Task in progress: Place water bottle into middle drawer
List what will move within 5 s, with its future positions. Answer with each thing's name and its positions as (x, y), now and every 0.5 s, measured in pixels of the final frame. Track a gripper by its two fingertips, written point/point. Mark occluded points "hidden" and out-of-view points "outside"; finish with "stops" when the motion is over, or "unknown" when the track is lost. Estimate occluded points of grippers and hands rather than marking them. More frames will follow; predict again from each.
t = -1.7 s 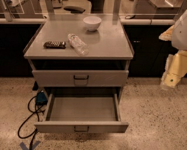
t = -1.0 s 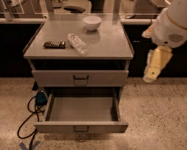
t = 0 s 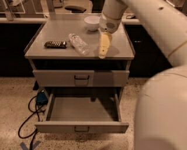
robot gripper: (102, 57)/(101, 51) (89, 52)/(88, 46) (85, 52)/(84, 44) (85, 53)/(84, 45) (85, 54)/(83, 45) (86, 56)/(83, 46) (83, 58)/(80, 47) (80, 60)/(78, 47) (79, 59)/(77, 47) (79, 58)/(78, 47) (79, 56)/(78, 47)

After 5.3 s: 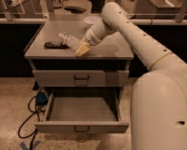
clear plastic water bottle: (72, 42) (63, 33) (66, 25) (74, 18) (83, 11) (88, 9) (108, 2) hidden hidden hidden hidden
robot gripper: (77, 55)/(76, 45) (70, 47)/(68, 37) (73, 39)/(70, 30) (81, 32)/(78, 23) (89, 25)/(86, 16) (94, 22)/(92, 12) (114, 16)/(113, 5) (127, 13)/(128, 3) (140, 10)/(142, 1) (146, 13)/(150, 4) (140, 30)/(145, 16)

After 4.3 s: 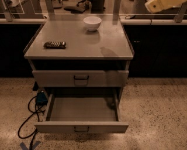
clear plastic water bottle: hidden hidden hidden (128, 33) (118, 65) (107, 92) (105, 96) (99, 105) (93, 110) (89, 113) (91, 106)
robot gripper: (148, 8)/(152, 0) (142, 24)/(147, 12) (136, 41)/(142, 25) (129, 60)/(136, 42) (119, 87)/(125, 72) (109, 109)/(113, 98) (107, 113)/(111, 102) (101, 121)/(104, 111) (95, 126)/(98, 115) (91, 127)/(94, 117) (92, 120)/(95, 111)

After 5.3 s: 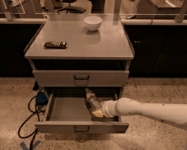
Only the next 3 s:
clear plastic water bottle: (93, 100) (94, 100) (94, 99) (94, 98) (94, 98) (95, 105) (95, 112)
robot gripper: (93, 113)/(96, 105) (94, 112)/(96, 104) (94, 110)/(97, 103) (94, 109)/(97, 103) (94, 109)/(97, 103) (92, 112)/(96, 102) (91, 116)/(94, 100)

